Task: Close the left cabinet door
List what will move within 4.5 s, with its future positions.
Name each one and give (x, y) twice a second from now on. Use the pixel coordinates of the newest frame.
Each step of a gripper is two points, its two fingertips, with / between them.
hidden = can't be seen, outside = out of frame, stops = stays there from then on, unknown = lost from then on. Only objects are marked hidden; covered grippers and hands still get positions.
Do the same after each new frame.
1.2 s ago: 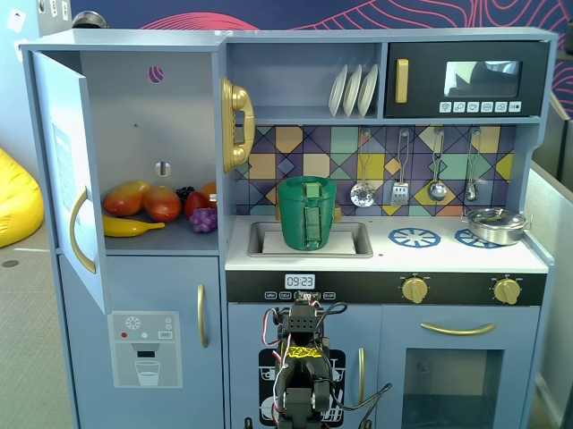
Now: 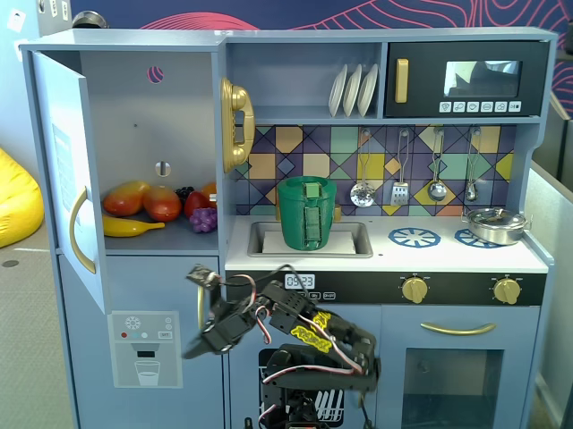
blue cabinet door with shopping list: (71, 172) (71, 172) (71, 172) (75, 171) (96, 167) (122, 157) (130, 150) stops
black robot gripper: (185, 350)/(183, 357) (87, 374)/(87, 388) (26, 354)/(25, 368) (20, 317)/(17, 331) (67, 280)/(63, 295) (125, 241)/(124, 253) (164, 245)/(163, 255) (241, 299)/(240, 310) (296, 322)/(296, 331) (303, 324)/(303, 332)

